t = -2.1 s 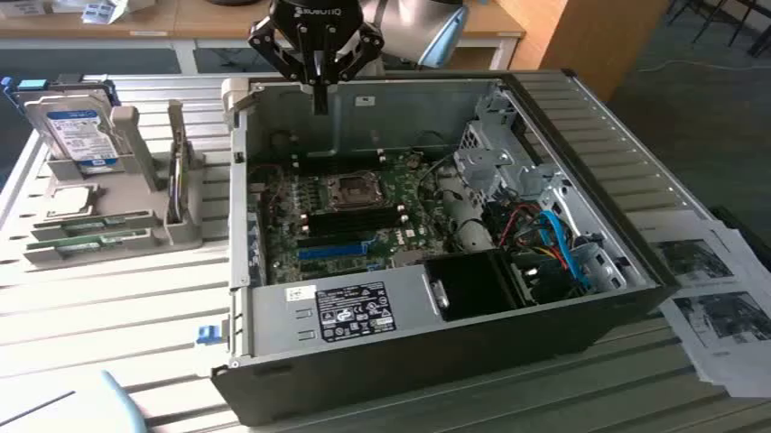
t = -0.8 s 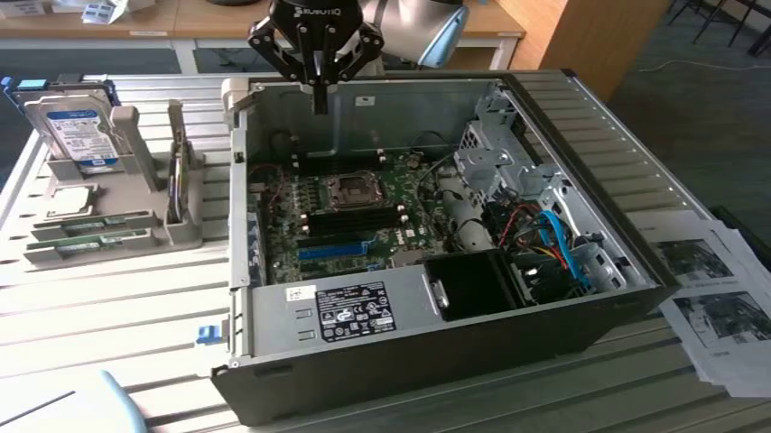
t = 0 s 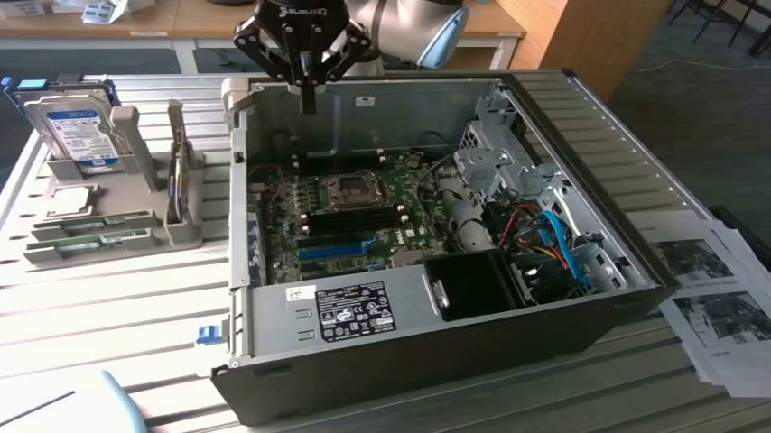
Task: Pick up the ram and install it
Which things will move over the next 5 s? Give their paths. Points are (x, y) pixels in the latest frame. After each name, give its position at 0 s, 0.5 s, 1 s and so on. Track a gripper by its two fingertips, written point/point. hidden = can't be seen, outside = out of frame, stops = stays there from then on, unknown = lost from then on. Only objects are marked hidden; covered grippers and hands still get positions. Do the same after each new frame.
black Robotiq gripper: (306, 114)/(313, 114) (293, 115)/(300, 115) (280, 116)/(287, 116) (265, 116)/(272, 116) (250, 117)/(258, 117) (235, 117)/(243, 117) (219, 118)/(227, 118) (200, 119)/(208, 119) (180, 120)/(189, 120) (161, 121)/(169, 121) (142, 122)/(150, 122)

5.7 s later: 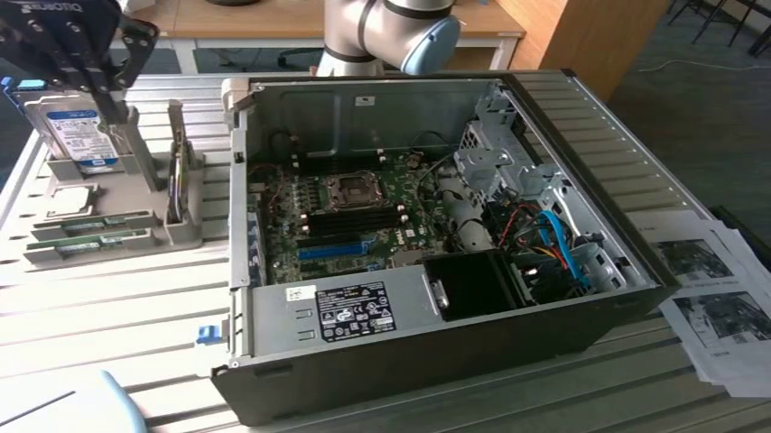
black Robotiq gripper: (114, 123)/(123, 123) (94, 124)/(103, 124) (74, 126)/(83, 126) (55, 127)/(64, 127) (37, 127)/(46, 127) (27, 127)/(36, 127) (24, 127)/(33, 127) (26, 126)/(34, 126) (29, 119)/(37, 119) stops

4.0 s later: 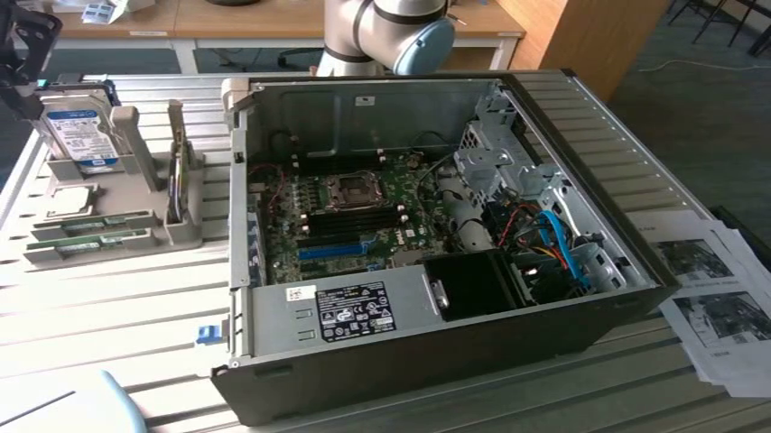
black Robotiq gripper: (29, 119)/(37, 119) (29, 118)/(37, 118) (26, 118)/(34, 118) (18, 118)/(27, 118) (12, 118)/(21, 118) stops

